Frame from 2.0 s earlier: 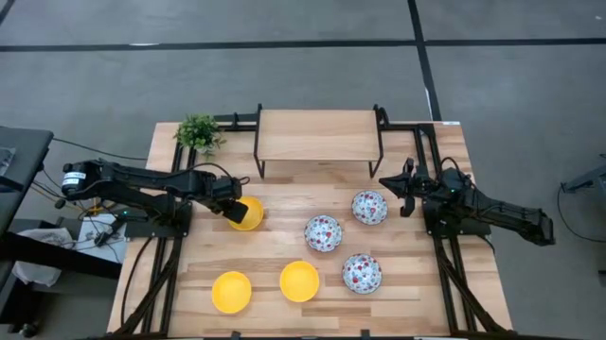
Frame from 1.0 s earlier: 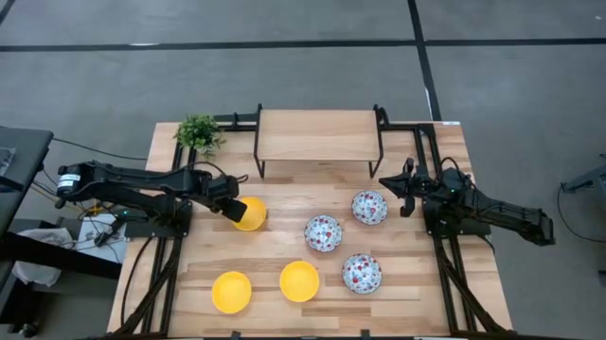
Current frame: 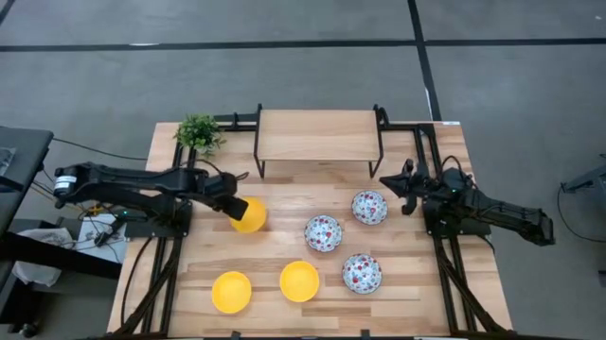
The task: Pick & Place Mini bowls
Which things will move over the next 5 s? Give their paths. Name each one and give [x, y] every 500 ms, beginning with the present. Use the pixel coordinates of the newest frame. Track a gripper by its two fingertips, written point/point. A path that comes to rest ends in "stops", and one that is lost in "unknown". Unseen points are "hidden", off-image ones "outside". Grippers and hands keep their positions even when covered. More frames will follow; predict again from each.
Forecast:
yellow mini bowl: [248, 214] [274, 189] [290, 154] [292, 116] [292, 105] [294, 107] [297, 109] [297, 109] [299, 108] [301, 107] [308, 114]
robot's left gripper: [237, 207]/[237, 207] [263, 178]/[264, 178] [281, 142]/[281, 142] [270, 99]/[270, 99] [277, 98]/[277, 98] [278, 98]/[278, 98] [279, 99]/[279, 99] [280, 99]/[280, 99] [282, 101]/[282, 101] [282, 101]/[283, 101] [283, 104]/[288, 109]
robot's right gripper: [379, 179]/[379, 179] [406, 163]/[406, 163] [377, 150]/[377, 150] [349, 132]/[349, 132] [320, 119]/[320, 119] [317, 118]/[317, 118] [317, 121]/[322, 115] [316, 119]/[321, 114] [317, 112]/[323, 107] [323, 106]/[323, 106] [326, 106]/[326, 106]

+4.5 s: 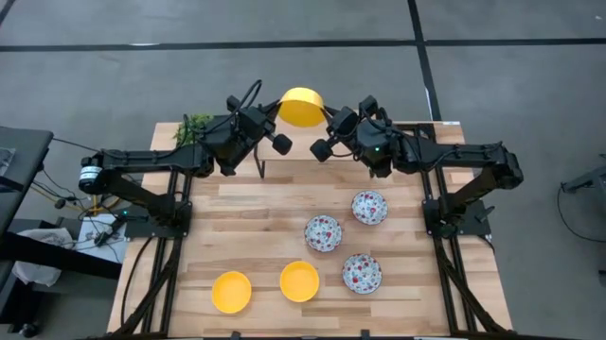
yellow mini bowl: [301, 107] [308, 114] [320, 117] [344, 109] [350, 113] [346, 122] [349, 126] stops
robot's left gripper: [282, 101]/[283, 101] [283, 104]/[288, 109] [238, 82]/[252, 92] [240, 115]/[252, 128] [248, 136]/[258, 152] [243, 155]/[250, 170] [239, 156]/[245, 171] stops
robot's right gripper: [323, 106]/[323, 106] [326, 106]/[326, 106] [336, 106]/[336, 106] [367, 101]/[367, 101] [361, 111]/[361, 111] [358, 111]/[358, 111] [362, 117]/[362, 117] [360, 119]/[360, 119] [359, 121]/[362, 119] [362, 120]/[366, 117] [372, 107]/[377, 104]

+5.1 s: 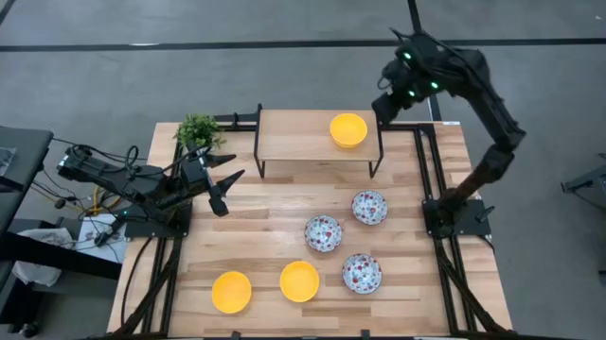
robot's left gripper: [238, 156]/[245, 170] [238, 156]/[245, 170] [242, 160]/[247, 174] [253, 170]/[258, 183] [261, 214]/[263, 227] [231, 251]/[237, 258] [211, 270]/[219, 277] [209, 274]/[217, 282] [212, 277]/[219, 284] stops
robot's right gripper: [374, 111]/[379, 108] [392, 137]/[395, 130] [385, 184]/[385, 178] [398, 187]/[398, 181] stops

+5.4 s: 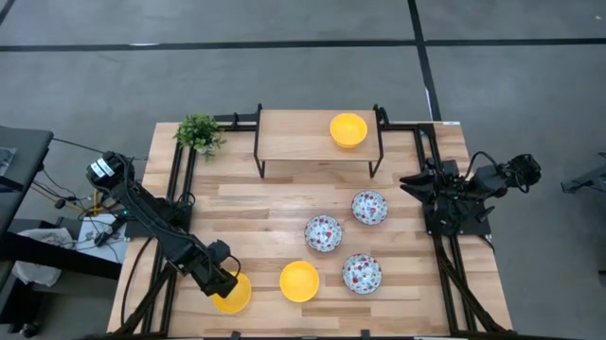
yellow mini bowl: [231, 292] [232, 292] [253, 262] [293, 195] [321, 148] [328, 115] [329, 115] [333, 119] [334, 120] stops
robot's left gripper: [217, 277]/[222, 281] [218, 281]/[219, 281] [240, 251]/[240, 251] [280, 188]/[280, 188] [302, 138]/[302, 138] [308, 107]/[308, 107] [311, 106]/[311, 106] [312, 109]/[312, 109] [313, 110]/[313, 110] [313, 111]/[313, 111] [318, 117]/[321, 123]
robot's right gripper: [400, 186]/[399, 181] [401, 186]/[400, 180] [403, 182]/[402, 178] [414, 173]/[411, 168] [392, 170]/[392, 163] [360, 150]/[366, 144] [343, 140]/[350, 135] [347, 135]/[355, 130] [349, 131]/[354, 129] [354, 129]/[354, 129] [359, 128]/[359, 128]

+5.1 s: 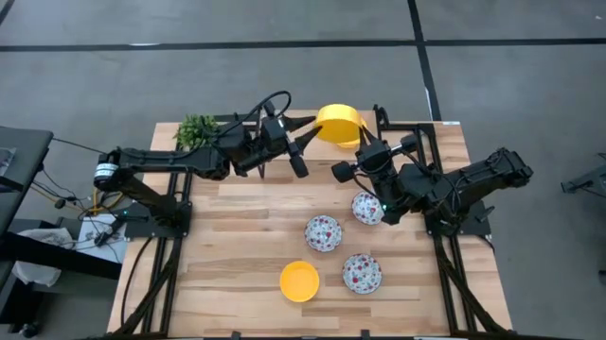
yellow mini bowl: [338, 124] [349, 106] [373, 81] [364, 99] [380, 90] [399, 78] [378, 115] [346, 171] [359, 158] [387, 121] [416, 77]
robot's left gripper: [318, 119]/[323, 127] [282, 103]/[292, 124] [268, 146]/[273, 166] [265, 163]/[268, 182] [261, 160]/[264, 180] [258, 148]/[262, 167] [258, 147]/[262, 165] [260, 152]/[262, 172] [261, 155]/[263, 174] [261, 155]/[263, 174] [261, 151]/[263, 169]
robot's right gripper: [360, 127]/[360, 126] [366, 110]/[366, 110] [409, 77]/[409, 77] [375, 110]/[375, 110] [405, 97]/[405, 97] [441, 70]/[441, 70] [399, 117]/[399, 117] [364, 175]/[364, 175] [374, 171]/[374, 171] [414, 116]/[414, 116] [441, 73]/[441, 73]

